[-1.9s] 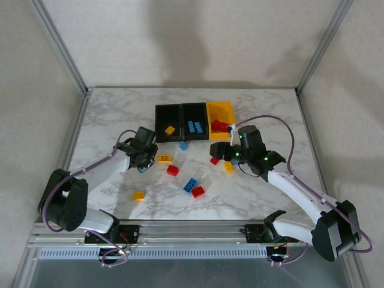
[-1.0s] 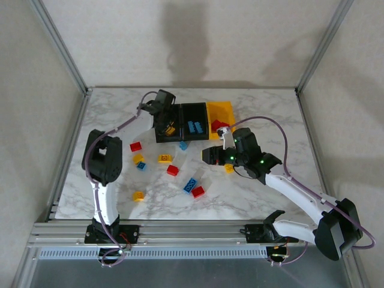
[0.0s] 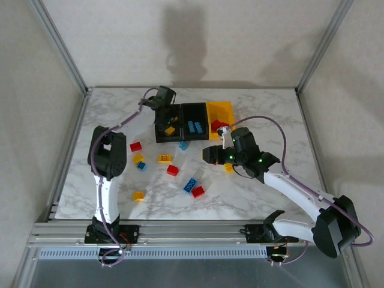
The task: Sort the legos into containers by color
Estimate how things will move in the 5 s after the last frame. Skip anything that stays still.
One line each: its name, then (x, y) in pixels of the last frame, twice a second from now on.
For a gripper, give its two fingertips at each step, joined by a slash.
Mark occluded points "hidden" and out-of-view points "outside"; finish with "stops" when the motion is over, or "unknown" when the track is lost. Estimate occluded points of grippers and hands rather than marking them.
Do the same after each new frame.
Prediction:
red square brick: (215, 160) (215, 160) (215, 160) (215, 160) (213, 160) (215, 151) (218, 128) (220, 110) (219, 115) stops
robot's left gripper: (168, 124)/(175, 116) (166, 132)/(176, 125) (161, 152)/(173, 147) (160, 156)/(172, 151) (161, 155)/(173, 150) (164, 155)/(175, 150) (177, 149)/(188, 145) (179, 150)/(190, 145) (179, 150)/(190, 145) (178, 150)/(189, 145) (170, 154)/(182, 149)
robot's right gripper: (202, 153)/(212, 152) (207, 148)/(220, 149) (210, 155)/(222, 159) (209, 156)/(220, 161) (211, 158)/(218, 160) (212, 149)/(218, 152) (224, 118)/(230, 121) (219, 107)/(225, 110) (217, 111)/(224, 115) (215, 111)/(223, 115) (218, 112)/(227, 115)

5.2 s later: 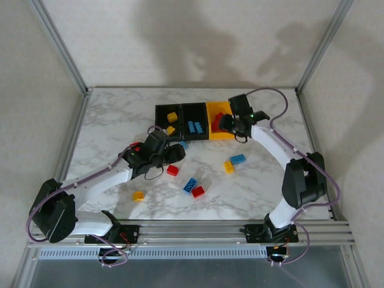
long blue brick: (238, 159) (238, 159) (237, 159) (236, 159) (224, 146) (210, 132) (196, 118) (191, 117) stops
robot's left gripper: (170, 156)/(182, 152) (174, 160)/(187, 158) (181, 160)/(194, 159) (180, 160)/(194, 159) (179, 159)/(192, 157) (161, 149)/(173, 143) (155, 144)/(166, 136) (155, 144)/(166, 136) (154, 144)/(164, 137) (153, 145)/(164, 137) (148, 149)/(159, 142)
robot's right gripper: (223, 125)/(234, 129) (231, 148)/(243, 155) (231, 155)/(242, 163) (232, 156)/(240, 163) (234, 154)/(239, 158) (210, 122)/(215, 124) (194, 112)/(199, 114) (190, 113)/(195, 115) (189, 114)/(195, 116) (188, 115)/(196, 117) (186, 108)/(195, 110)

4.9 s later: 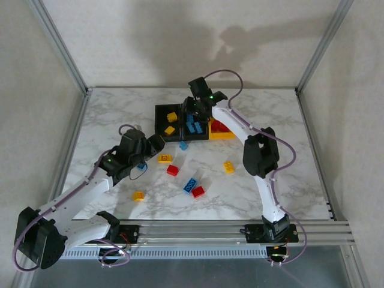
long yellow printed brick: (164, 158) (164, 158) (164, 158) (164, 160) (165, 160) hidden hidden hidden (166, 125) stops
robot's left gripper: (149, 148)/(160, 141) (148, 154)/(161, 148) (157, 149)/(173, 147) (158, 156)/(174, 156) (162, 158)/(174, 157) (163, 144)/(175, 145) (165, 119)/(176, 124) (162, 115)/(173, 120) (161, 118)/(171, 122) stops
robot's right gripper: (187, 109)/(195, 111) (193, 133)/(204, 133) (199, 163)/(209, 161) stops

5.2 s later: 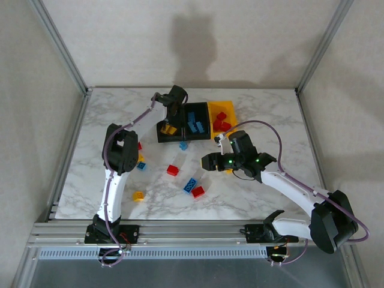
yellow rectangular brick: (229, 167) (229, 167) (229, 167) (228, 167) (228, 167) hidden hidden hidden hidden hidden (165, 121)
robot's left gripper: (159, 116)/(174, 123) (160, 112)/(176, 117) (159, 134)/(176, 134) (164, 151)/(181, 149) (163, 151)/(179, 148) (142, 149)/(156, 141) (137, 152)/(151, 143) (136, 154)/(150, 145) (136, 155)/(149, 146) (136, 158)/(149, 149) (135, 160)/(149, 151)
robot's right gripper: (201, 163)/(209, 162) (203, 161)/(212, 160) (217, 159)/(229, 160) (223, 166)/(234, 166) (224, 166)/(229, 166) (193, 132)/(198, 132) (169, 122)/(174, 122) (165, 121)/(169, 120) (163, 121)/(170, 121) (162, 120)/(170, 120) (167, 119)/(179, 118)

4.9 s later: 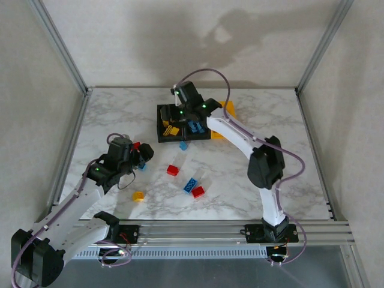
red square brick: (172, 170) (172, 170) (172, 170) (171, 171) (172, 173) (194, 151) (215, 129) (221, 113) (219, 111) (217, 118) (217, 118)
robot's left gripper: (135, 159)/(149, 150) (134, 173)/(147, 163) (133, 180)/(146, 169) (133, 183)/(146, 172) (134, 183)/(146, 172) (141, 181)/(153, 171) (171, 160)/(185, 153) (178, 156)/(192, 149) (177, 155)/(191, 148) (175, 156)/(189, 149) (165, 158)/(178, 152)
robot's right gripper: (165, 115)/(175, 114) (177, 158)/(191, 157) (169, 173)/(183, 171) (161, 167)/(174, 166) (167, 169)/(174, 167) (175, 157)/(183, 156) (211, 123)/(219, 125) (219, 106)/(226, 108) (216, 102)/(224, 105) (215, 102)/(224, 105) (210, 114)/(221, 115)

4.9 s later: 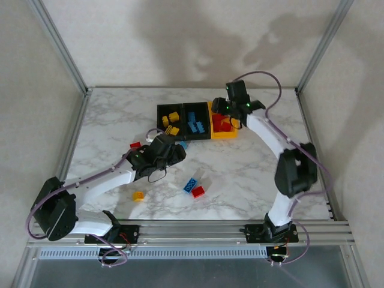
small blue brick: (183, 145) (183, 145) (183, 145) hidden hidden hidden hidden hidden hidden hidden (202, 116)
robot's left gripper: (167, 158)/(181, 152) (157, 156)/(171, 149) (154, 158)/(167, 151) (152, 157)/(166, 150) (151, 157)/(165, 150) (156, 157)/(169, 150) (162, 153)/(175, 146) (162, 153)/(175, 146) (159, 154)/(172, 147) (139, 157)/(152, 148) (133, 162)/(148, 154)
robot's right gripper: (215, 107)/(226, 109) (192, 149)/(201, 147) (181, 148)/(191, 145) (178, 145)/(186, 143) (180, 145)/(183, 144) (187, 128)/(191, 127) (194, 114)/(198, 114) (195, 111)/(200, 112) (195, 110)/(202, 111) (191, 115)/(201, 114) (194, 150)/(203, 147)

